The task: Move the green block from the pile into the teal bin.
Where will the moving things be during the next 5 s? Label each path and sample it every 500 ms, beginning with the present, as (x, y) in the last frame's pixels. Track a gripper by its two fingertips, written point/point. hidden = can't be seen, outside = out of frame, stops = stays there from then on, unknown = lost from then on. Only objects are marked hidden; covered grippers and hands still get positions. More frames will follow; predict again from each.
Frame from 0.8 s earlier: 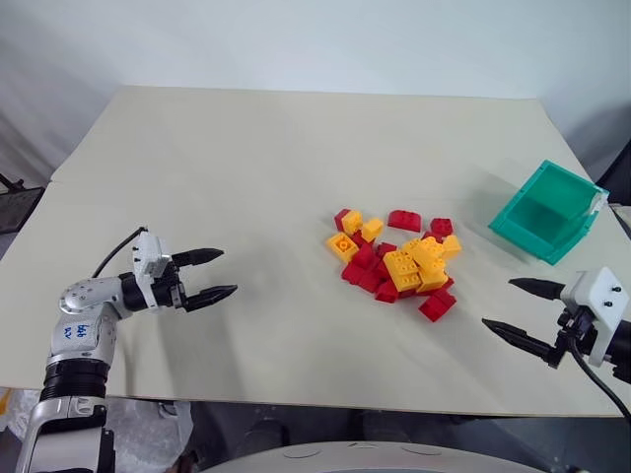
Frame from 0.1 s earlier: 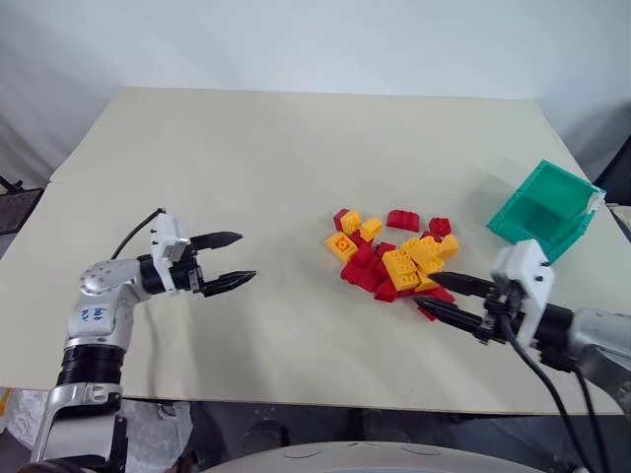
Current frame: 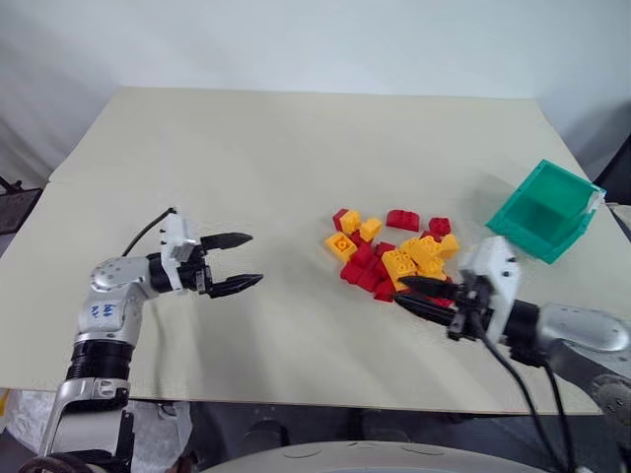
green block: hidden hidden (429, 253) (428, 254) (426, 255) (426, 256) (424, 256) (415, 257) (435, 236) (507, 194) (529, 208)
long yellow block: (401, 269) (401, 267) (417, 237) (416, 234) (412, 239) (410, 241) (411, 235) (413, 230) (424, 233) (434, 234) (429, 234)
long yellow block: (425, 251) (430, 247) (441, 211) (444, 204) (444, 205) (445, 204) (442, 203) (439, 202) (444, 203) stops
wide yellow block: (431, 276) (437, 271) hidden hidden hidden (475, 267) (473, 267) (468, 266) (473, 267) stops
small yellow block: (449, 246) (451, 245) hidden hidden hidden (459, 240) (457, 241) (455, 241) hidden (465, 241) (463, 239)
curved red block: (404, 221) (404, 221) (403, 217) (401, 216) (399, 215) (397, 215) (395, 214) (391, 212) (396, 213) stops
small red block: (441, 228) (441, 228) (439, 226) (437, 225) (436, 225) (435, 224) (432, 223) (429, 223) hidden (438, 224) (438, 223)
small red block: hidden hidden (405, 245) (402, 250) (398, 255) (396, 258) (394, 257) (388, 257) stops
left gripper: (253, 237)/(263, 276) (283, 241)/(284, 288) (285, 244)/(286, 290) (288, 244)/(290, 290) (290, 244)/(293, 290) (291, 244)/(294, 290) (288, 246)/(294, 291) (287, 247)/(295, 293) (304, 235)/(313, 281) (345, 209)/(356, 256) (374, 189)/(389, 234)
right gripper: (397, 280)/(392, 297) (364, 285)/(361, 289) (406, 249)/(404, 253) (440, 238)/(432, 255) (473, 235)/(455, 267) (464, 233)/(445, 270) (421, 235)/(411, 267) (418, 241)/(407, 272) (440, 226)/(426, 245) (510, 185)/(498, 203) (543, 171)/(527, 197)

